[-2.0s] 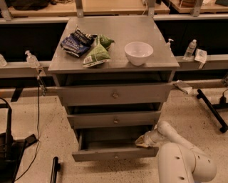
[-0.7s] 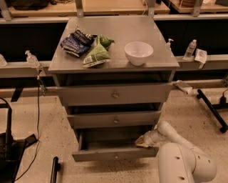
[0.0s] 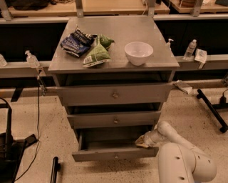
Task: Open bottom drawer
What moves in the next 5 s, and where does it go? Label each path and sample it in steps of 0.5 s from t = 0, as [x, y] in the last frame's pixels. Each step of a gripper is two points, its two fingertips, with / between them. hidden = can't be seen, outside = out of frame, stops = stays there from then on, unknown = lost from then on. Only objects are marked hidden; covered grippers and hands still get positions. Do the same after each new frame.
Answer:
gray wooden drawer: [115, 143] [115, 145] [115, 146] [115, 147] [115, 147] [115, 147] [115, 147] [116, 150] stops
robot gripper: [135, 143]/[136, 145] [136, 137]/[137, 149] [136, 140]/[137, 150] [135, 146]/[136, 149] [134, 147]/[135, 149] [133, 147]/[134, 149] [133, 150]/[134, 152] [135, 154]/[136, 156] [136, 158]/[137, 160] stops

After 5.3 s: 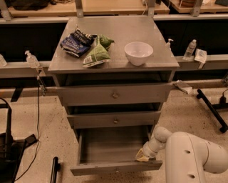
robot gripper: [136, 158]/[137, 160] [136, 158]/[137, 160] [136, 158]/[137, 160] [136, 152]/[137, 161] [135, 150]/[136, 163] [134, 149]/[135, 154] [134, 145]/[135, 147] [133, 141]/[134, 143] [133, 140]/[134, 142] [133, 143]/[134, 145] [134, 149]/[135, 151]

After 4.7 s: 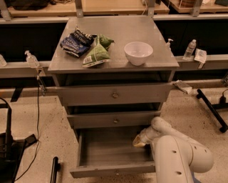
robot gripper: [133, 144]/[134, 146] [135, 152]/[136, 153] [138, 158]/[139, 160] [138, 159]/[139, 160] [138, 158]/[139, 160] [137, 158]/[138, 160] [137, 158]/[138, 160] [137, 155]/[138, 161] [138, 147]/[138, 162] [137, 150]/[138, 162] [137, 153]/[137, 162]

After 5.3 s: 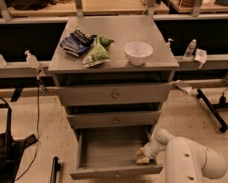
robot gripper: [136, 155]/[137, 162] [135, 157]/[136, 160] [134, 158]/[135, 159] [134, 160]/[135, 161] [134, 162]/[135, 163] [134, 162]/[135, 163] [134, 162]/[135, 163] [134, 162]/[135, 163] [134, 162]/[135, 163] [133, 159]/[135, 162] [133, 156]/[135, 162]

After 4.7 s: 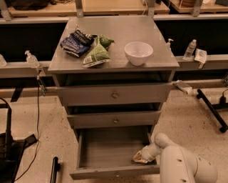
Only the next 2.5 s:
robot gripper: [133, 159]/[135, 161] [133, 154]/[136, 162] [134, 149]/[137, 163] stops

